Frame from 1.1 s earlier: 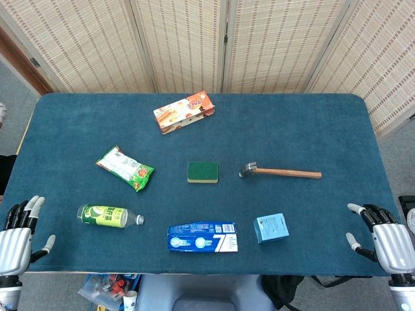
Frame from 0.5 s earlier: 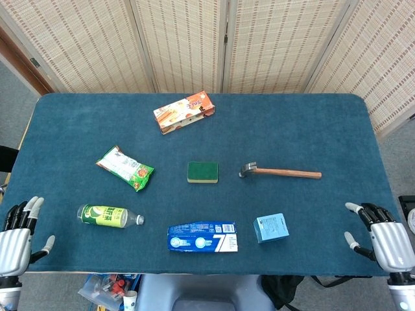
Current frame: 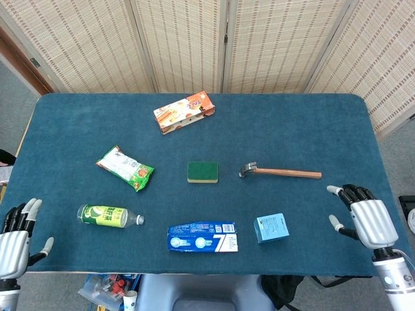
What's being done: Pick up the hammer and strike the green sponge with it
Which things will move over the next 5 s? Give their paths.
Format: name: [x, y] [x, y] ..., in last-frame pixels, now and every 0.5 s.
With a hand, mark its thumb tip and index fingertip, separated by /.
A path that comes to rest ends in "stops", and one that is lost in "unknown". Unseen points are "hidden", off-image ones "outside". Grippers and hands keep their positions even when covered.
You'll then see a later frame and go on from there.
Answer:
left robot hand: [52, 238]/[40, 200] [48, 241]/[35, 203] [47, 241]/[35, 203] [45, 243]/[32, 205] [43, 244]/[30, 206] stops
right robot hand: [331, 216]/[328, 188] [300, 189]/[295, 163] [276, 176]/[269, 154] [263, 176]/[257, 157] [258, 177]/[253, 160] [259, 176]/[254, 162] [261, 175]/[256, 164] [262, 174]/[258, 164] [262, 171]/[258, 163] [263, 167]/[259, 158] [259, 165]/[255, 156]

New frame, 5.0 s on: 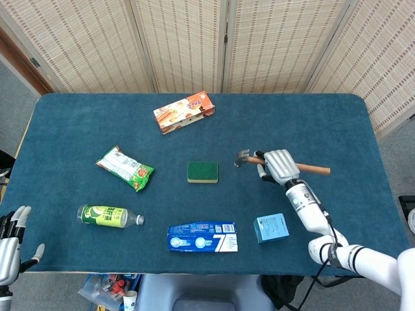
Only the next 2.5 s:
wooden-handled hammer: [281, 164] [259, 163] [248, 166] [248, 163] [257, 161] [264, 159]
right robot hand: [259, 165]/[255, 156] [238, 166]/[233, 156] [228, 169]/[224, 160] [227, 167]/[223, 157] [235, 163]/[232, 153] [245, 162]/[240, 147]

